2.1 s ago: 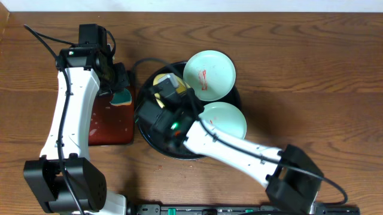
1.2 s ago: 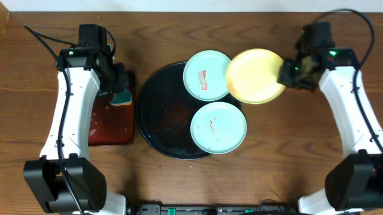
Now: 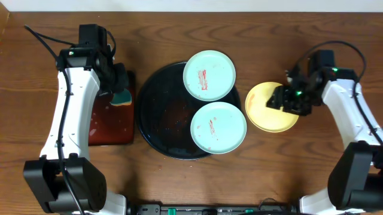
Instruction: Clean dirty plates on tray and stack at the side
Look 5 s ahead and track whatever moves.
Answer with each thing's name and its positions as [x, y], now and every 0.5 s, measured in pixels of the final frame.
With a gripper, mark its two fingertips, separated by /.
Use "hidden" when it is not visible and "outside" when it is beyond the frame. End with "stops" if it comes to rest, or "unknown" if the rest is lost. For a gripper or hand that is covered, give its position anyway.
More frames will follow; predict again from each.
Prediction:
mint green plate: [218, 128] [218, 128] [218, 128] [211, 129] [183, 115] [178, 120] [177, 121] stops
green and yellow sponge: [121, 97] [121, 97] [121, 97] [121, 97] [121, 97] [125, 97] [133, 100] [142, 103] [153, 112] [164, 124] [170, 129]
robot's left gripper: [117, 86]/[119, 86] [117, 86]/[119, 86] [117, 86]/[119, 86] [117, 86]/[119, 86] [117, 86]/[119, 86] [122, 86]/[123, 86] [130, 86]/[131, 86] [144, 92]/[145, 92] [156, 101]/[157, 101] [162, 114]/[163, 114] [171, 120]/[172, 120]
robot's right gripper: [266, 104]/[281, 108] [240, 118]/[254, 118] [242, 123]/[246, 123] [235, 123]/[235, 123] [208, 115]/[208, 115] [198, 122]/[203, 123] [200, 116]/[210, 116] [203, 118]/[206, 118] [202, 118]/[202, 118] stops

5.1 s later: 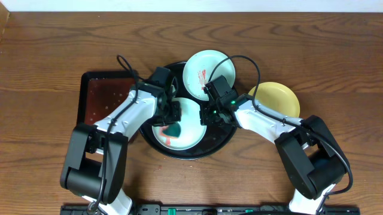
mint green plate: [179, 124] [179, 124] [177, 123] [178, 123] [178, 124] [178, 123] [178, 124] [179, 125] [177, 123] [177, 123] [186, 114]
green and yellow sponge: [171, 130] [186, 126] [175, 126] [177, 127] [184, 128] [176, 124] [166, 130] [175, 136] [179, 126] [156, 115] [150, 112]
robot's left gripper: [175, 122]/[176, 122] [190, 117]/[191, 117] [170, 116]/[171, 116] [161, 124]/[162, 124] [187, 128]/[188, 128] [175, 111]/[177, 111] [157, 122]/[158, 122] [180, 129]/[182, 129] [179, 114]/[180, 114] [152, 104]/[153, 104] [145, 102]/[146, 102]
robot's right gripper: [203, 117]/[203, 117] [202, 117]/[202, 117] [202, 118]/[202, 118] [202, 118]/[202, 118] [202, 118]/[202, 118] [202, 118]/[202, 118] [202, 118]/[202, 118] [203, 118]/[203, 118] [202, 118]/[202, 118] [202, 118]/[202, 118] [214, 121]/[214, 121]

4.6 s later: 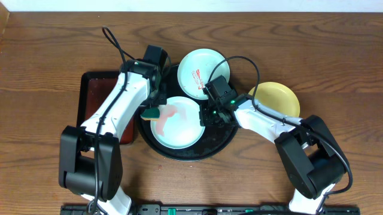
mint green plate: [177, 122] [189, 112] [200, 103] [212, 93] [216, 91] [218, 95] [216, 104] [245, 106] [275, 106] stops
robot's right gripper: [203, 119]/[203, 119] [217, 117]/[217, 117] [229, 101]/[229, 101] [232, 96]/[232, 96] [235, 94]/[235, 94] [231, 96]/[231, 96] [235, 101]/[235, 101] [294, 99]/[294, 99] [299, 108]/[306, 111] [266, 84]/[279, 87] [222, 83]/[234, 86]

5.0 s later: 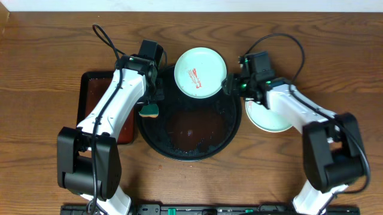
mint green plate: [200, 72] [203, 73] [196, 97] [191, 116] [191, 116] [191, 116] [187, 112] [185, 111] [184, 112] [183, 110] [182, 108]
green and yellow sponge: [149, 110] [149, 110] [149, 110] [149, 110] [149, 110] [149, 110] [152, 110] [163, 113] [174, 119] [179, 120] [181, 117]
round black tray: [189, 112] [189, 112] [189, 112] [189, 112] [189, 112] [189, 112] [190, 109] [189, 107] [188, 107] [187, 107] [185, 105]
robot's left gripper: [147, 99]/[149, 99] [147, 99]/[149, 99] [147, 99]/[149, 99] [147, 99]/[149, 99] [147, 98]/[149, 98] [147, 98]/[149, 98] [148, 98]/[149, 98] [159, 102]/[161, 101] [176, 113]/[177, 113] [189, 113]/[190, 113] [182, 106]/[184, 106]
robot's right gripper: [222, 83]/[234, 86] [219, 89]/[222, 89] [214, 109]/[214, 109] [208, 108]/[221, 105] [198, 96]/[209, 91] [209, 99]/[209, 99] [211, 111]/[211, 111] [208, 107]/[208, 107] stops

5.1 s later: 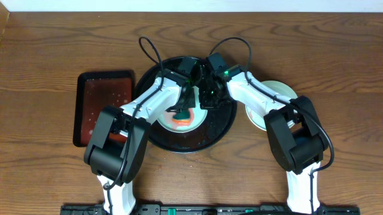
green and yellow sponge: [182, 116] [187, 119] [192, 121] [182, 111] [173, 116] [187, 124] [189, 124] [191, 124] [195, 118] [180, 108] [172, 119]
robot's left gripper: [178, 105]/[179, 105] [176, 108]/[177, 108] [196, 112]/[197, 112] [180, 100]/[181, 100] [166, 105]/[167, 105] [195, 114]/[196, 115] [184, 105]/[186, 105] [187, 113]/[188, 113] [198, 109]/[199, 109] [172, 99]/[174, 99] [175, 112]/[176, 113]

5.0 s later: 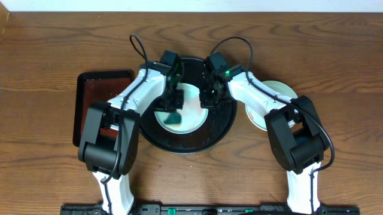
mint green plate: [181, 108] [181, 108] [189, 112] [189, 112] [188, 112] [185, 111] [183, 111] [185, 109] [199, 98] [214, 79] [217, 78]
green and yellow sponge: [172, 119] [173, 104] [151, 96] [151, 96] stops
round black tray: [185, 105] [185, 105] [193, 108] stops
robot's left gripper: [175, 112]/[176, 113] [171, 93]/[172, 93] [149, 85]/[150, 85] stops
robot's right gripper: [206, 106]/[206, 106] [206, 106]/[206, 106] [226, 98]/[226, 98] [224, 92]/[227, 92] [215, 104]/[219, 104] [212, 105]/[219, 105] [206, 103]/[215, 102] [207, 108]/[207, 108] [228, 86]/[228, 86] [234, 80]/[234, 80] [232, 77]/[232, 77]

